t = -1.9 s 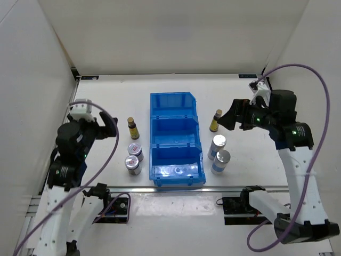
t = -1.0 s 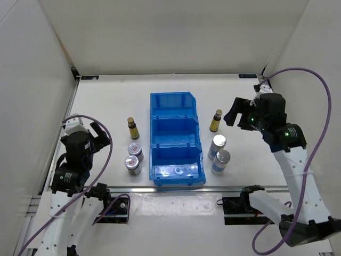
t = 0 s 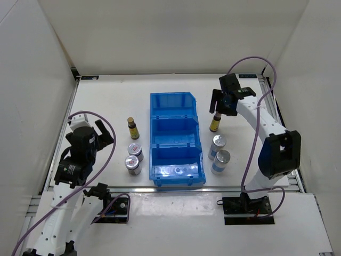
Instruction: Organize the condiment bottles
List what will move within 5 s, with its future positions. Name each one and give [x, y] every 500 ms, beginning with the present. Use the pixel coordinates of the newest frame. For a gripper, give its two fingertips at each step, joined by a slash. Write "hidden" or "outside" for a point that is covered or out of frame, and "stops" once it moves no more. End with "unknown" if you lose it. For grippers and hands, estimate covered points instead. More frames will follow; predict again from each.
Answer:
yellow-labeled brown bottle: [216, 121] [216, 121] [217, 120] [212, 117] [202, 116] [201, 154] [196, 161] [193, 164] stops
robot's left gripper: [89, 140]/[108, 132] [89, 140]/[107, 132] [89, 140]/[107, 132] [89, 140]/[107, 132] [90, 140]/[108, 132] [90, 140]/[109, 132] [90, 140]/[109, 132] [93, 140]/[111, 133] [106, 134]/[124, 130] [120, 118]/[137, 113] [125, 118]/[140, 114]
robot's right gripper: [212, 112]/[227, 114] [214, 113]/[223, 114] [217, 112]/[223, 113] [218, 94]/[224, 95] [202, 104]/[209, 102] [197, 147]/[203, 144] [193, 151]/[198, 148] [184, 158]/[199, 151] [211, 138]/[234, 134] [229, 143]/[253, 142] [226, 144]/[249, 142]

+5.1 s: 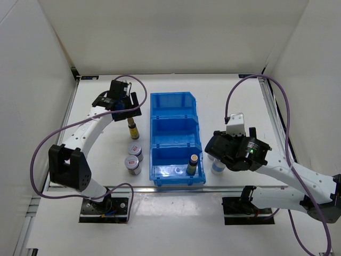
yellow-labeled brown bottle: [133, 129] [133, 129] [132, 126] [138, 119] [155, 126] [160, 152] [160, 158] [163, 157] stops
robot's left gripper: [125, 118]/[140, 114] [126, 118]/[138, 115] [129, 120]/[132, 120] [124, 96]/[130, 94] [149, 124]/[154, 125] [155, 143]/[160, 144] [157, 147]/[163, 149] [155, 147]/[172, 151] [150, 136]/[167, 144] [139, 144]/[156, 153] [138, 140]/[155, 148]

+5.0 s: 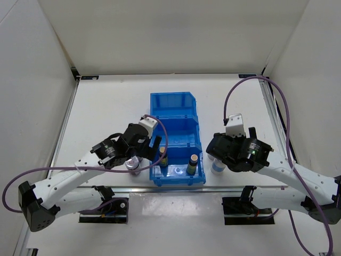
blue-labeled shaker with silver lid: [221, 162] [221, 162] [221, 162] [221, 162] [221, 162] [223, 162] [218, 145] [197, 124] [188, 124] [185, 130] [185, 130]
robot's left gripper: [139, 141]/[156, 149] [136, 132]/[153, 138] [127, 124]/[144, 126] [108, 121]/[128, 120] [107, 123]/[126, 121] [106, 123]/[126, 121] [106, 124]/[125, 122] [106, 124]/[125, 122] stops
robot's right gripper: [227, 145]/[250, 142] [227, 145]/[250, 142] [228, 145]/[251, 142] [219, 152]/[241, 150] [211, 157]/[232, 156] [219, 157]/[233, 158] [221, 142]/[236, 142] [193, 120]/[207, 117] [185, 119]/[197, 116] [180, 126]/[197, 122] [203, 104]/[224, 103]

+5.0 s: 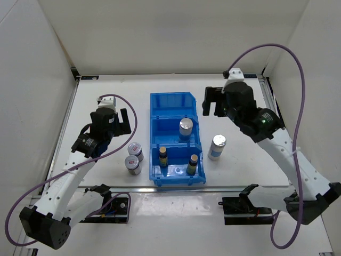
blue-labeled shaker with silver lid: [217, 147] [217, 147] [216, 144] [212, 115] [170, 119] [167, 129] stops
short jar with red-marked lid: [135, 152] [135, 152] [135, 152] [135, 152] [135, 152] [135, 152] [135, 152] [135, 152] [135, 152] [134, 152] [131, 136]
robot's left gripper: [108, 125]/[127, 123] [108, 125]/[127, 123] [108, 125]/[127, 123] [108, 125]/[127, 123] [108, 125]/[127, 123] [109, 125]/[128, 124] [113, 127]/[131, 126] [123, 137]/[140, 137] [127, 145]/[144, 144] [129, 148]/[142, 147] [125, 131]/[138, 130]
robot's right gripper: [203, 104]/[224, 103] [210, 134]/[229, 135] [212, 144]/[224, 145] [209, 111]/[223, 111] [166, 118]/[178, 113] [161, 129]/[171, 124] [165, 115]/[183, 107] [221, 125]/[245, 121] [229, 142]/[252, 138] [230, 146]/[252, 143] [230, 147]/[253, 145]

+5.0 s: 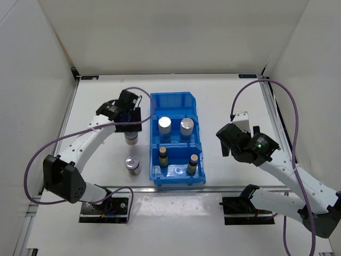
short jar with red-marked lid: [131, 136] [153, 84] [181, 90] [184, 100] [186, 109] [183, 109] stops
short jar with red-marked lid: [133, 165] [133, 165] [133, 165] [133, 165] [133, 165] [133, 165] [133, 165] [133, 165] [133, 165] [139, 106] [166, 93]
robot's left gripper: [125, 131]/[138, 130] [149, 71]/[163, 70] [176, 84]/[187, 85] [180, 86]/[192, 87] [180, 108]/[191, 111] [173, 104]/[188, 106] [118, 108]/[138, 105] [123, 156]/[141, 150] [125, 165]/[139, 160] [128, 103]/[143, 100] [161, 84]/[174, 86]

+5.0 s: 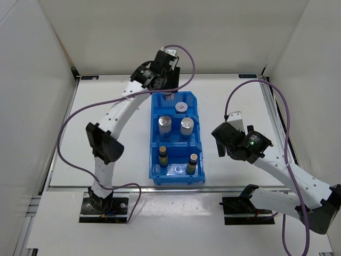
short jar with red-marked lid: [168, 92] [163, 99] [162, 106] stops
robot's left gripper: [161, 87]/[175, 88] [157, 94]/[170, 96] [156, 108]/[168, 108] [142, 93]/[160, 92] [107, 121]/[126, 120] [107, 122]/[126, 122] [111, 121]/[130, 122] [114, 122]/[132, 124] stops
robot's right gripper: [226, 148]/[248, 145] [226, 148]/[248, 145] [226, 148]/[248, 145] [225, 149]/[247, 145] [221, 150]/[242, 145] [220, 151]/[240, 145] [225, 147]/[247, 146] [225, 150]/[245, 151] [224, 148]/[245, 149] [252, 144]/[275, 147] [246, 146]/[270, 146]

